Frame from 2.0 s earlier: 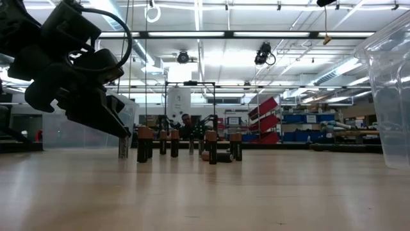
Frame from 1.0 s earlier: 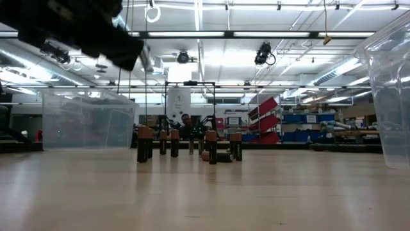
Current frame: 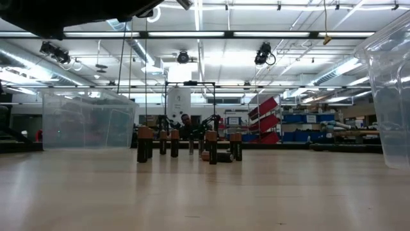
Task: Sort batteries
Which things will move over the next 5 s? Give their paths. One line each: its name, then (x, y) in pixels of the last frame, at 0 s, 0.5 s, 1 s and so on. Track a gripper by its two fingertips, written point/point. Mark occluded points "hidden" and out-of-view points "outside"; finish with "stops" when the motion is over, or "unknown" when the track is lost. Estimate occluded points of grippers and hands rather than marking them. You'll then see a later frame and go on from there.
silver battery: (181, 1) hidden hidden hidden hidden hidden hidden (277, 1) hidden hidden hidden
robot's left gripper: outside outside outside outside outside outside outside (184, 13)/(182, 11) (181, 31)/(183, 31) (176, 53)/(178, 56) (169, 76)/(169, 80)

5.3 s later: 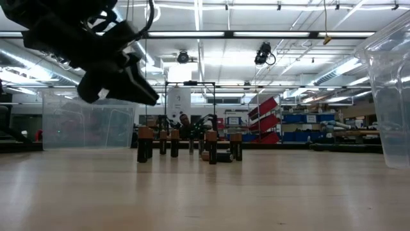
robot's left gripper: (157, 98)/(154, 104) (146, 123)/(141, 128) (150, 124)/(144, 128) (149, 125)/(143, 128) (152, 131)/(147, 136) (155, 139)/(150, 144) (155, 140)/(151, 145) (155, 140)/(152, 143) (154, 141)/(153, 142) (155, 102)/(155, 102) (154, 31)/(153, 30)
robot's right gripper: outside outside outside outside outside outside outside outside outside (377, 35)/(372, 43) outside/(277, 5)

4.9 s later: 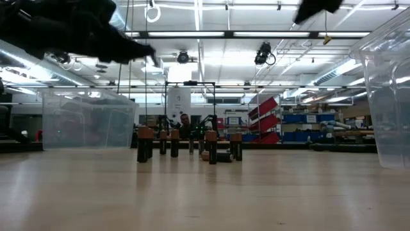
robot's left gripper: (155, 49)/(154, 49) outside outside outside outside outside (174, 15)/(175, 9) (172, 9)/(173, 2) (173, 11)/(174, 4) (174, 16)/(175, 9) (177, 41)/(176, 36)
robot's right gripper: (298, 13)/(296, 20) outside outside outside outside outside outside outside outside outside outside

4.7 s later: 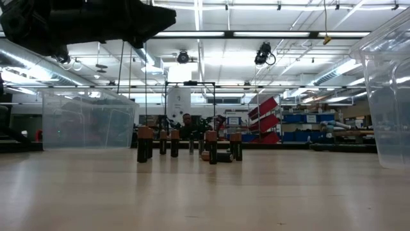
robot's left gripper: (175, 21)/(176, 15) (175, 64)/(173, 61) (149, 44)/(150, 42) (131, 47)/(132, 46) (130, 52)/(130, 51) (128, 58)/(128, 58) stops
robot's right gripper: outside outside (217, 14)/(220, 24) (195, 64)/(199, 69) (184, 93)/(186, 95) (199, 110)/(200, 110) (197, 115)/(198, 114) (199, 120)/(200, 119) (193, 118)/(194, 116) (196, 126)/(197, 124) (197, 126)/(198, 124)

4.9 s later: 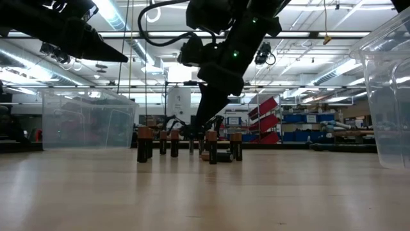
silver and black battery: (201, 146) (201, 146) (201, 146) (201, 146) (201, 146) (213, 151) (222, 155) (222, 155) (222, 155) (221, 154) (217, 138)
copper and black battery: (238, 147) (238, 147) (238, 147) (238, 147) (238, 147) (238, 147) (238, 147) (238, 147) (243, 149) (266, 157) (267, 157)
copper and black battery: (233, 146) (233, 146) (233, 146) (233, 146) (233, 146) (233, 146) (233, 146) (233, 146) (235, 148) (247, 156) (246, 156)
robot's right gripper: (196, 126)/(198, 124) (197, 127)/(199, 125) (199, 128)/(200, 126) (198, 127)/(200, 126) (197, 127)/(199, 126) (197, 141)/(199, 139) (204, 141)/(205, 139) (211, 146)/(211, 145) (211, 153)/(211, 151) (210, 159)/(211, 157) (210, 160)/(210, 160)

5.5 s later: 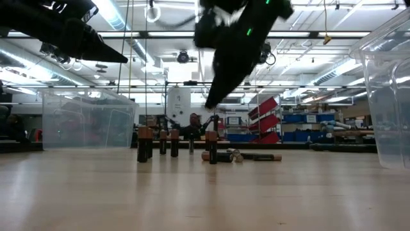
silver and black battery: (211, 108) hidden hidden hidden (396, 162) stops
robot's left gripper: (127, 61)/(126, 61) (128, 59)/(127, 59) (129, 54)/(129, 54) (129, 55)/(129, 54) (129, 58)/(129, 55) (131, 61)/(131, 58) (137, 41)/(137, 35) (138, 42)/(139, 36) (140, 46)/(140, 41) (143, 52)/(143, 48) (144, 53)/(144, 49)
robot's right gripper: (209, 106)/(209, 106) outside outside outside (261, 4)/(261, 10) (220, 76)/(221, 78) (229, 112)/(227, 112) (218, 108)/(215, 109) (216, 130)/(214, 129) (209, 137)/(209, 135) (213, 139)/(212, 137)

